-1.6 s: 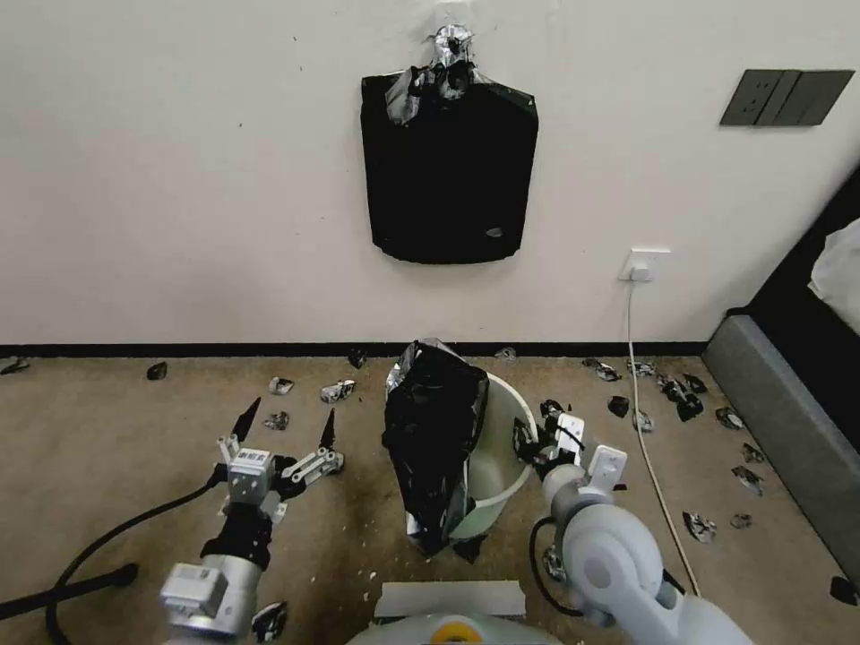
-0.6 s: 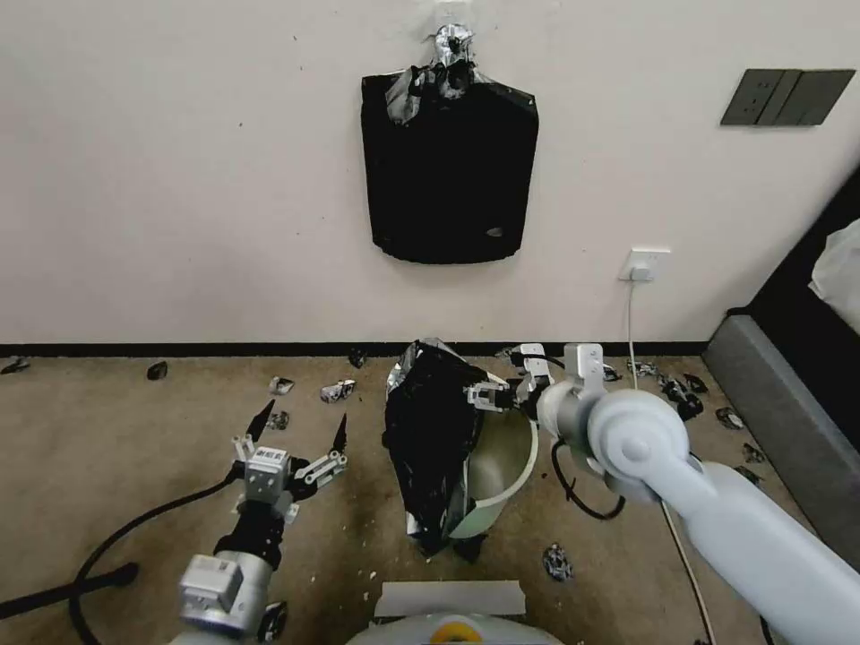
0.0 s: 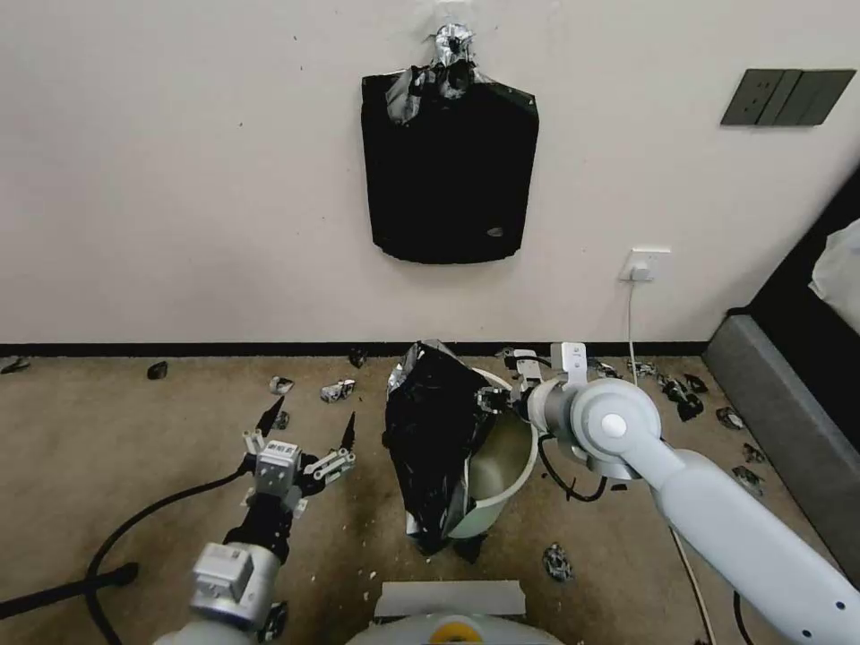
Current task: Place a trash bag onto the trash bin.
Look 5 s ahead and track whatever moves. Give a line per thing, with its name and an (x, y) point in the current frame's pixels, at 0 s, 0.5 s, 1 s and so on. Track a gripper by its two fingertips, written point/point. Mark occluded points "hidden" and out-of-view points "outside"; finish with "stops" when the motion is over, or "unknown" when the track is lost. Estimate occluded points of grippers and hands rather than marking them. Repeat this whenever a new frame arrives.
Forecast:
black trash bag: (434, 437) (435, 437) (437, 437) (438, 437) (439, 434) (440, 431) (444, 416) (454, 385) (465, 366) (449, 372) (429, 371)
pale green trash bin: (465, 451) (465, 451) (466, 451) (466, 451) (465, 450) (463, 448) (465, 437) (473, 410) (473, 399) (450, 398) (439, 394)
robot's left gripper: (285, 402)/(354, 417) (321, 407)/(383, 420) (365, 401)/(419, 415) (377, 411)/(430, 420) (389, 422)/(419, 425) (400, 424)/(403, 424) (396, 405)/(398, 405) (405, 376)/(407, 377) (404, 350)/(406, 350) (380, 342)/(382, 342) (370, 358)/(372, 357)
robot's right gripper: (490, 394)/(472, 394) (477, 395)/(477, 395) (471, 401)/(471, 401) (478, 399)/(477, 400) (479, 400)/(479, 400) (482, 401)/(481, 401) (486, 361)/(486, 361) (515, 308)/(515, 309) (549, 337)/(549, 337) (532, 364)/(532, 364) (524, 353)/(508, 358)

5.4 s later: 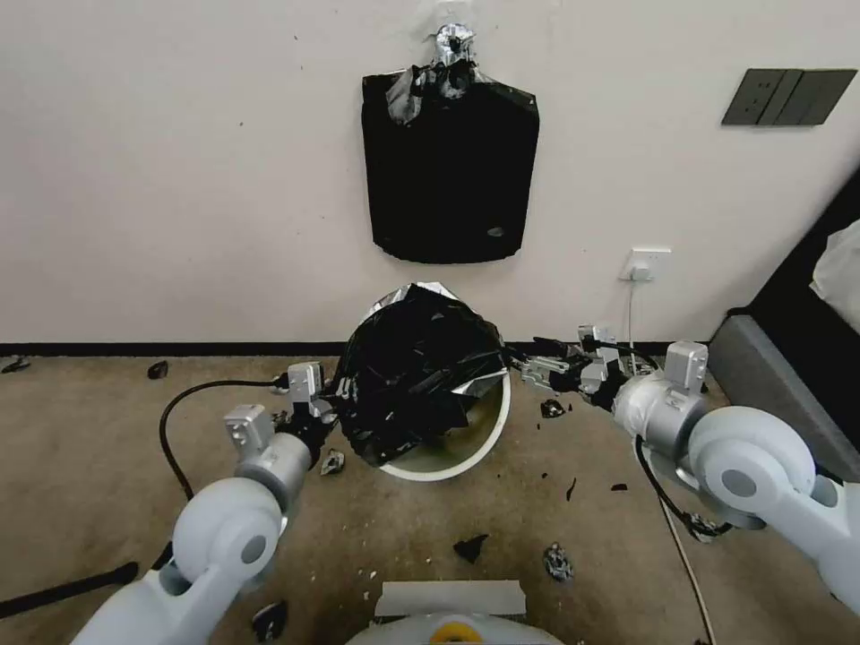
black trash bag: (418, 370) (408, 368) (429, 382) (439, 386) (445, 394) (437, 403) (446, 414) (449, 413) (445, 407) (441, 401) (474, 411)
pale green trash bin: (426, 390) (415, 386) (433, 404) (443, 411) (447, 416) (438, 407) (447, 413) (449, 415) (445, 410) (441, 405) (473, 415)
robot's left gripper: (361, 365)/(363, 364) (350, 367)/(351, 367) (367, 373)/(369, 373) (377, 376)/(379, 376) (382, 377)/(384, 378) (371, 371)/(373, 371) (378, 384)/(380, 384) (379, 401)/(380, 401) (370, 387)/(372, 387) (359, 382)/(360, 381) (414, 389)/(415, 389)
robot's right gripper: (537, 340)/(502, 349) (546, 349)/(497, 385) (502, 380)/(464, 449) (481, 405)/(467, 446) (474, 433)/(474, 434) (468, 497)/(468, 497) (482, 512)/(482, 512) (503, 492)/(503, 492) (511, 486)/(507, 527) (554, 429)/(531, 464) (537, 420)/(536, 421)

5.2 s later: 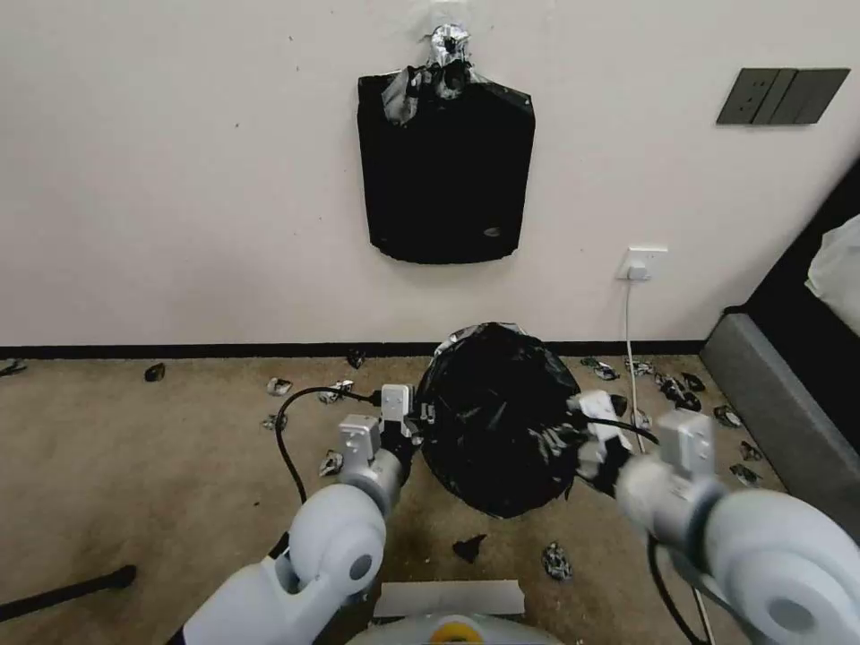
black trash bag: (497, 419) (493, 429) (496, 428) (501, 432) (503, 436) (504, 439) (488, 444) (473, 448) (462, 447) stops
pale green trash bin: (496, 423) (493, 433) (496, 433) (500, 436) (502, 441) (503, 445) (487, 449) (472, 453) (461, 454) stops
robot's left gripper: (432, 393)/(434, 393) (429, 399)/(431, 399) (427, 400)/(429, 400) (430, 402)/(432, 403) (428, 405)/(430, 405) (431, 409)/(433, 409) (417, 416)/(419, 416) (409, 434)/(411, 434) (391, 438)/(405, 436) (362, 401)/(408, 401) (277, 399)/(343, 405)
robot's right gripper: (520, 418)/(519, 418) (491, 407)/(491, 407) (491, 415)/(490, 415) (488, 427)/(488, 427) (482, 435)/(481, 435) (484, 436)/(484, 436) (490, 434)/(482, 436) (504, 441)/(465, 456) (514, 437)/(460, 461) (537, 400)/(482, 418) (623, 389)/(558, 395)

